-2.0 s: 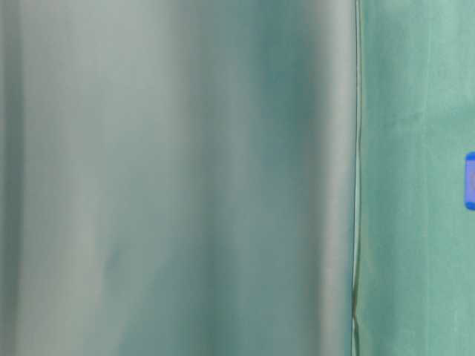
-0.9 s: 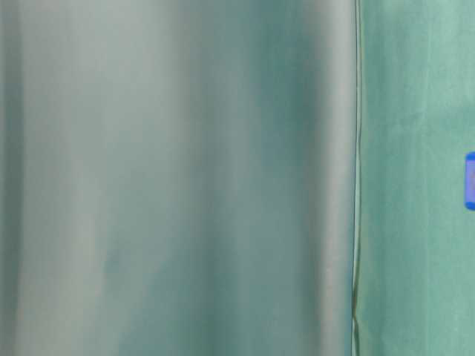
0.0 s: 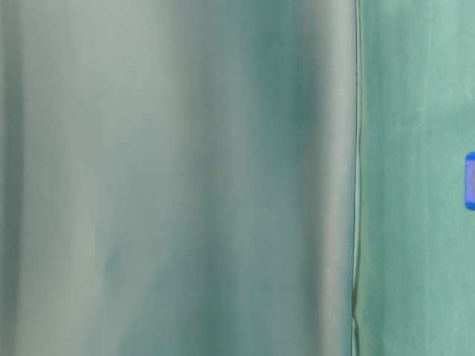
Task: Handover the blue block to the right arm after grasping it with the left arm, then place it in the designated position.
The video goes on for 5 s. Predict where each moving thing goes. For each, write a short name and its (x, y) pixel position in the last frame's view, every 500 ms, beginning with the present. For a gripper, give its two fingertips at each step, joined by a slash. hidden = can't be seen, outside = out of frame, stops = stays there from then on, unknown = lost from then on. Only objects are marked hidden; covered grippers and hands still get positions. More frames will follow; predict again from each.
left gripper: outside (101, 340)/(112, 341) (94, 236)/(116, 228) (94, 170)/(117, 172) (150, 179)/(164, 182) (208, 190)/(211, 193) (243, 197)/(240, 200) (243, 197)/(240, 200) (243, 197)/(240, 200) (246, 195)/(242, 198) (282, 192)/(273, 194)

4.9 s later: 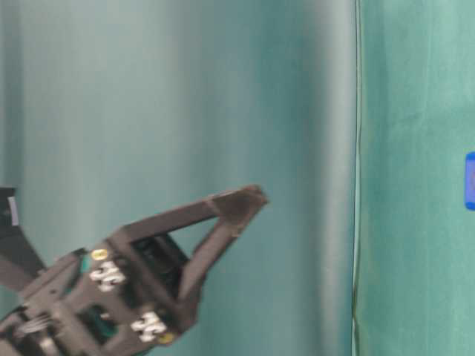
blue block: (471, 181) (471, 181) (472, 181) (472, 181) (465, 181) (425, 182) (385, 183) (333, 184) (223, 187) (130, 190) (130, 190)
left gripper: (262, 193)/(256, 195) (404, 185)/(372, 185) (430, 183)/(409, 184) (455, 181)/(445, 183) (469, 179)/(468, 182) (438, 179)/(432, 183) (407, 179)/(396, 183) (363, 179)/(348, 184) (246, 181)/(238, 190) (146, 183)/(144, 194) (146, 183)/(144, 194)

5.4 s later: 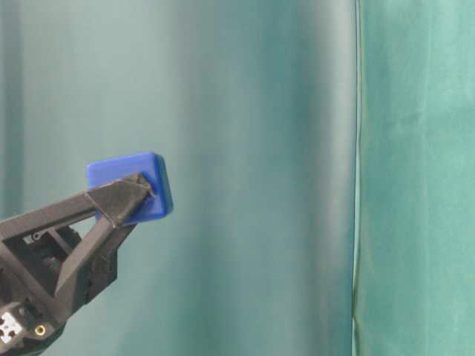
blue block: (130, 190) (119, 193) (104, 198) (81, 212) (77, 217) stops
left gripper: (146, 182)/(144, 194) (133, 184)/(134, 196) (116, 188)/(121, 200) (87, 200)/(104, 212) (82, 206)/(101, 218) stops

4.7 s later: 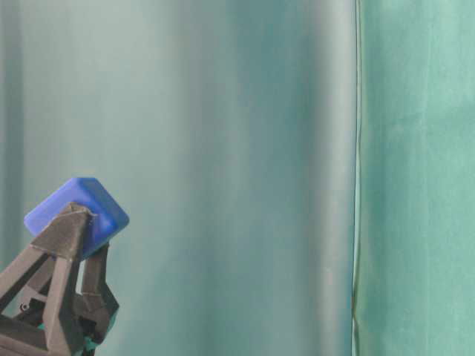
blue block: (76, 219) (76, 219) (76, 219) (76, 219) (75, 223) (74, 226) (75, 227) (81, 227) (87, 226) (90, 225) (89, 217)
left gripper: (81, 207)/(100, 219) (81, 207)/(100, 219) (81, 207)/(100, 219) (81, 207)/(100, 219) (79, 209)/(99, 221) (78, 211)/(98, 222) (80, 211)/(99, 223) (87, 211)/(105, 222) (91, 215)/(110, 222) (90, 223)/(114, 224) (77, 241)/(104, 238)
right gripper: outside outside outside (140, 17)/(48, 38) (136, 106)/(41, 127) (132, 194)/(34, 215) (132, 248)/(34, 269) (137, 246)/(46, 268) (142, 244)/(55, 266) (145, 242)/(59, 265) (144, 234)/(59, 258)

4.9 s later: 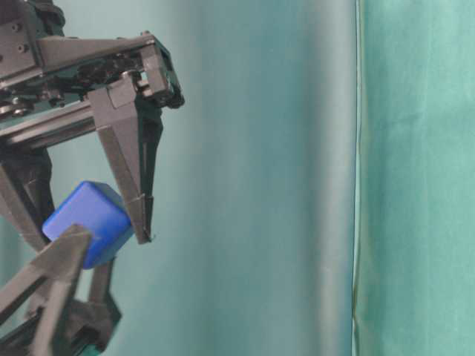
blue block: (89, 225) (91, 181) (85, 171) (95, 158) (116, 149) (117, 146) (120, 145) (124, 143) (133, 139) (172, 113) (176, 111)
left gripper: (83, 228)/(108, 229) (51, 298)/(86, 275) (55, 298)/(89, 275) (61, 300)/(94, 277) stops
right gripper: (144, 242)/(58, 265) (146, 198)/(65, 226) (120, 191)/(64, 212) (107, 184)/(78, 182) (121, 179)/(111, 170) (121, 178)/(112, 169) (125, 176)/(115, 167) (129, 174)/(119, 166) (139, 170)/(129, 162) (186, 142)/(173, 138) (190, 141)/(177, 136)

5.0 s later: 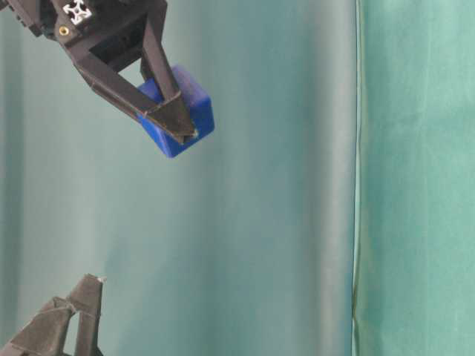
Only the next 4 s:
blue block: (174, 111) (258, 138) (335, 166) (410, 194) (472, 217) (471, 207) (471, 178) stops
right gripper: (189, 140)/(176, 136) (282, 166)/(257, 163) (354, 192)/(335, 189) (421, 218)/(412, 216) (474, 239)/(474, 237) (474, 232)/(474, 232) (474, 230)/(470, 232) (426, 228)/(388, 223) (253, 185)/(245, 184)

